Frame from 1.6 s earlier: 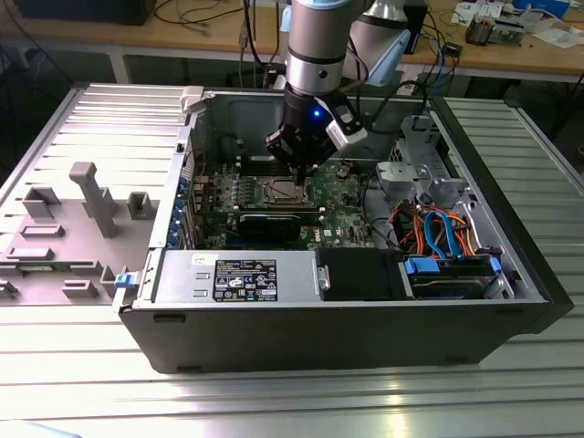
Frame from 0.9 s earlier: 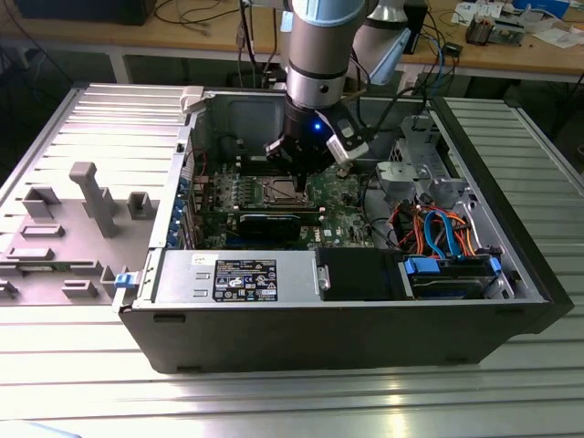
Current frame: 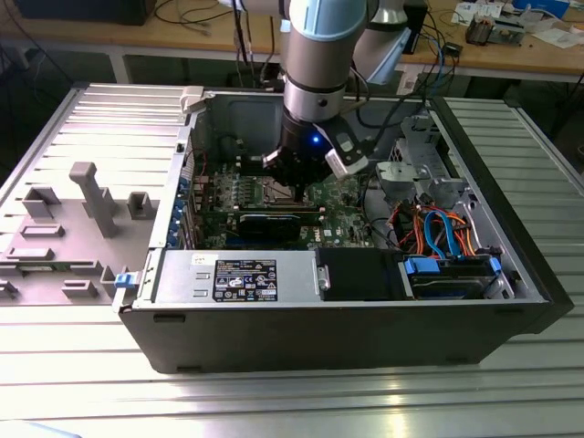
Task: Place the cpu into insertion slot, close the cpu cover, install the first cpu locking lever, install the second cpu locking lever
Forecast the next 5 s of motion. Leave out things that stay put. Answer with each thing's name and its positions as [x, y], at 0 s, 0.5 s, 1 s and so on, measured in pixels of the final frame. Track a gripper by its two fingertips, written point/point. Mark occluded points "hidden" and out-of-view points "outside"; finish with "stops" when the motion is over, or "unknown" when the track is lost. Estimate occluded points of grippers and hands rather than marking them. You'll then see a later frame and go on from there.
metal cpu locking lever: [281, 192] [280, 196] [280, 199] [280, 202] stops
gripper: [298, 198]/[298, 199] [291, 197]/[291, 197] [283, 199]/[282, 199] [276, 201]/[276, 201] [268, 203]/[268, 203] [265, 205]/[264, 205] stops

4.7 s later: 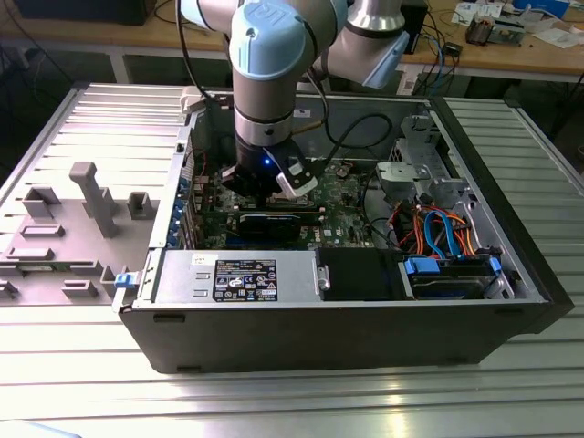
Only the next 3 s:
gripper: [262, 206]/[262, 206] [267, 202]/[267, 202] [276, 196]/[275, 196] [276, 196]/[276, 196] [282, 194]/[282, 194] [288, 192]/[287, 192] [289, 185]/[288, 185]

